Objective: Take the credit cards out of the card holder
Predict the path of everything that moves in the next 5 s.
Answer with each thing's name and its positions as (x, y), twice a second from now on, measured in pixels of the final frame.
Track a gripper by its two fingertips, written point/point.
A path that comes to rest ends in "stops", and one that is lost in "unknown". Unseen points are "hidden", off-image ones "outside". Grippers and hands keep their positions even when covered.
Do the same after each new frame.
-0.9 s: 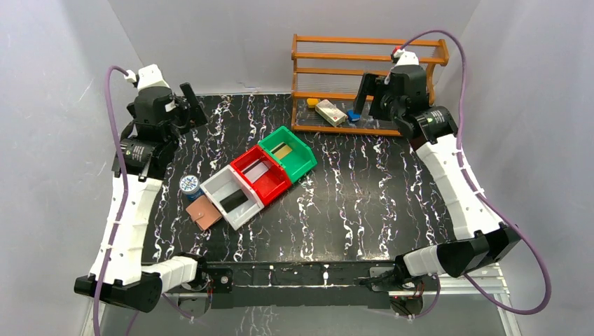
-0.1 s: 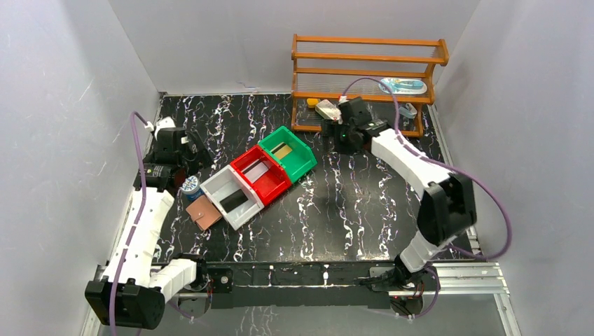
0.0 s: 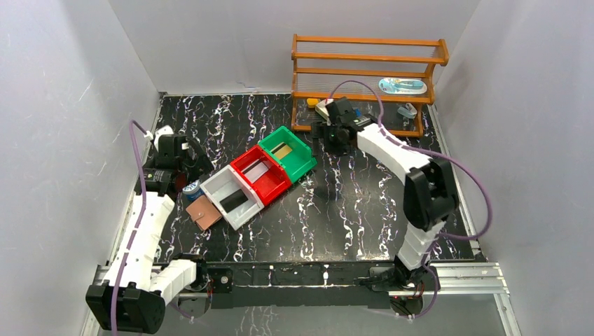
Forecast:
white plastic bin: (231, 197) (231, 197) (236, 194) (246, 190) (256, 186) (265, 183) (266, 182) (267, 176) (268, 174) stops
red plastic bin: (261, 174) (261, 174) (267, 174) (278, 172) (289, 170) (299, 168) (299, 168) (302, 168) stops
green plastic bin: (288, 154) (288, 154) (296, 156) (308, 155) (319, 155) (329, 154) (330, 154) (336, 161) stops
robot's left gripper: (178, 181)/(205, 165) (191, 202)/(214, 182) (215, 193)/(237, 178) (238, 164)/(256, 151) (258, 149)/(274, 136) (232, 158)/(254, 146) (247, 184)/(266, 174) (253, 173)/(271, 163) (233, 166)/(257, 155) (187, 202)/(211, 185) (191, 214)/(214, 197)
robot's right gripper: (313, 155)/(336, 155) (288, 148)/(310, 146) (318, 162)/(342, 160) (349, 161)/(372, 166) (340, 170)/(362, 178) (339, 154)/(363, 159) (331, 153)/(353, 155) (336, 164)/(358, 169) (345, 157)/(369, 163) (338, 150)/(361, 159) (336, 153)/(359, 162)

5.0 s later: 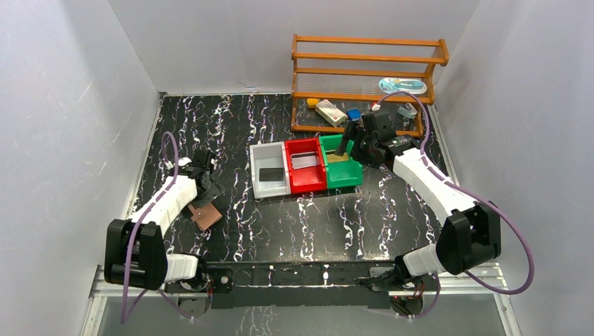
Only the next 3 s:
brown leather card holder: (204, 213) (204, 215) (221, 218) (265, 225) (275, 225) stops
robot's left gripper: (190, 214)/(213, 197) (196, 218)/(215, 205) (216, 220)/(234, 211) (261, 220)/(286, 214) (254, 203)/(279, 198) (265, 205)/(288, 206) (268, 210)/(288, 212)
robot's right gripper: (337, 153)/(360, 161) (335, 154)/(357, 163) (336, 166)/(358, 175) (337, 170)/(359, 179) (312, 213)/(326, 218) (287, 238)/(301, 235) (281, 254)/(290, 240)

